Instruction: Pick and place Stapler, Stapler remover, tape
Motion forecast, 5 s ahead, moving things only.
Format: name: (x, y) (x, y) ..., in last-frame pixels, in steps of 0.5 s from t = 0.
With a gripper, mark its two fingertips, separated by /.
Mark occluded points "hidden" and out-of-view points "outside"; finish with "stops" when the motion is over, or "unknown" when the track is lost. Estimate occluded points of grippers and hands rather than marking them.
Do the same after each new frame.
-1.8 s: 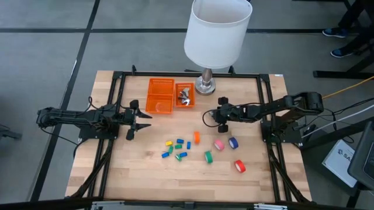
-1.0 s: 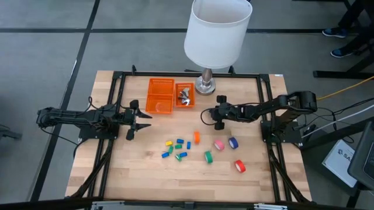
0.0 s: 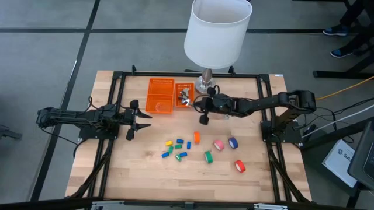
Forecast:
pale green staple remover: (192, 104) (186, 95) stops
right gripper: (193, 103)/(192, 105) (188, 92)/(188, 94) (187, 93)/(186, 96) (186, 95)/(185, 98) (186, 95)/(184, 100) (186, 93)/(184, 101) (188, 91)/(186, 98) (189, 92)/(188, 98) (188, 96)/(187, 103) (192, 106)/(192, 113) (202, 116)/(202, 123)

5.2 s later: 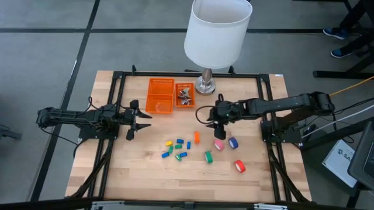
light blue staple remover: hidden hidden hidden hidden hidden hidden hidden (213, 118) (206, 113) (194, 106) (185, 101)
right gripper: (206, 119)/(206, 126) (215, 121)/(216, 130) (220, 117)/(220, 124) (221, 116)/(221, 123) (222, 114)/(221, 121) (224, 113)/(222, 120) (223, 115)/(222, 119) (217, 114)/(216, 117) (207, 109)/(207, 111) (197, 102)/(197, 105) (188, 97)/(187, 100)

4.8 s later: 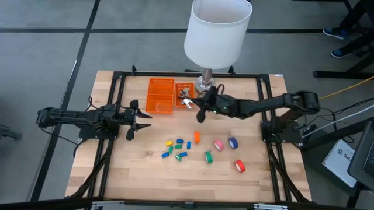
light blue staple remover: (188, 103) (182, 98) (182, 97) stops
right gripper: (191, 99)/(191, 101) (184, 94)/(183, 97) (185, 93)/(184, 98) (187, 93)/(185, 99) (192, 96)/(191, 104) (204, 106)/(202, 114) (214, 118)/(214, 126) (224, 123)/(226, 130) (235, 119)/(237, 126) (240, 116)/(243, 123) (241, 114)/(243, 121)

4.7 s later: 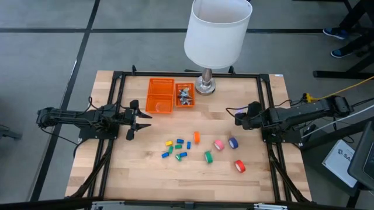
right gripper: (241, 115)/(243, 122) (242, 113)/(243, 120) (242, 111)/(243, 118) (242, 110)/(242, 117) (241, 110)/(241, 117) (240, 110)/(240, 117) (239, 109)/(239, 116) (238, 109)/(237, 116) (236, 109)/(236, 116) stops

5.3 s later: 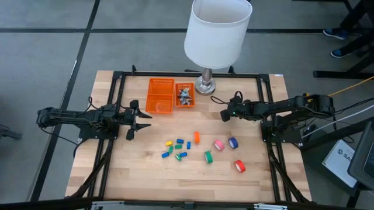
right gripper: (234, 110)/(233, 114) (228, 111)/(227, 113) (212, 103)/(211, 106) (203, 96)/(202, 99) (194, 97)/(194, 99) (186, 98)/(185, 100) (182, 98)/(182, 101) (187, 98)/(185, 103) (191, 98)/(189, 105) (188, 98)/(186, 105) (177, 105)/(176, 112)

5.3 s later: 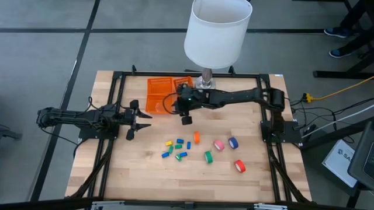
empty orange basket: (160, 104) (159, 105) (159, 107) (165, 113) (175, 117) (186, 112) (190, 109) (194, 106) (197, 104) stops
right gripper: (172, 105)/(171, 112) (171, 106)/(171, 110) (171, 107)/(171, 109) (177, 111)/(177, 113) (186, 114)/(186, 116) (197, 110)/(197, 112) (201, 107)/(200, 109) (205, 104)/(204, 107) (208, 102)/(207, 106) (209, 106)/(209, 113) (212, 111)/(211, 118)

